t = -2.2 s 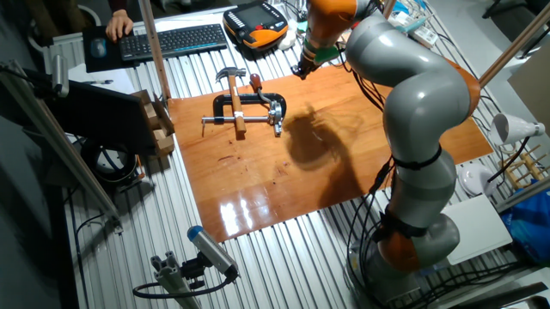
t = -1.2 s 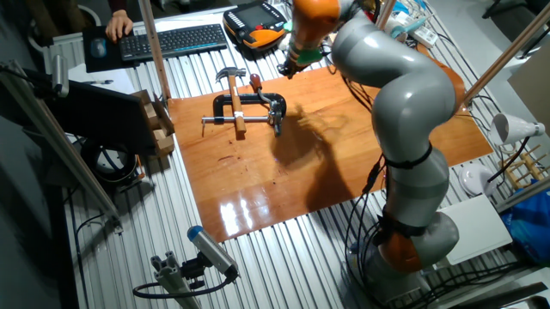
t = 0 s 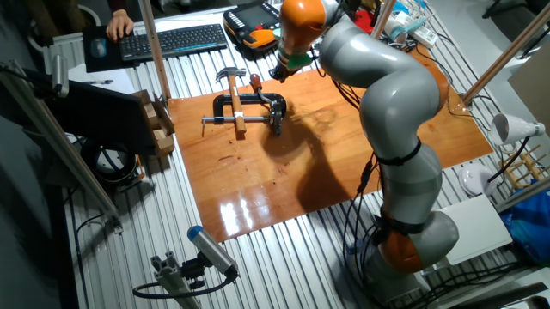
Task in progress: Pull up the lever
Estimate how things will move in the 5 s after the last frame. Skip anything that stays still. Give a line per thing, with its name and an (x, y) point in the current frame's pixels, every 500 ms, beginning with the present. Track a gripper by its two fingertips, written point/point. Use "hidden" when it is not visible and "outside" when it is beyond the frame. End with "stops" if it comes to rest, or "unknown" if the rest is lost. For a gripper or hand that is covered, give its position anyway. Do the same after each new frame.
gripper: (281, 81)/(281, 81) (281, 81)/(281, 81) (281, 81)/(281, 81) (277, 81)/(277, 81) (269, 85)/(269, 85) (266, 86)/(266, 86) (265, 87)/(265, 87) (263, 87)/(263, 87) (263, 90)/(263, 90) stops

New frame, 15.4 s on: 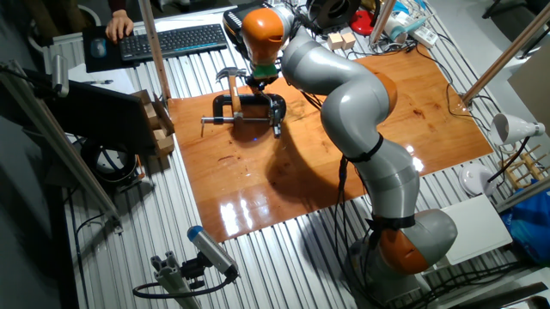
gripper: (258, 88)/(261, 88) (258, 86)/(261, 85) (259, 85)/(262, 85) (261, 85)/(261, 85) (257, 85)/(265, 84) (252, 79)/(268, 77) (254, 77)/(266, 76) stops

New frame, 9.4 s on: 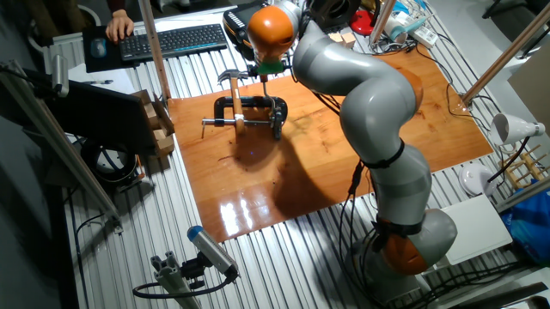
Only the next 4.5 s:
gripper: (256, 76)/(273, 74) (257, 76)/(268, 74) (260, 75)/(269, 73) (262, 76)/(271, 75) (264, 79)/(273, 77) stops

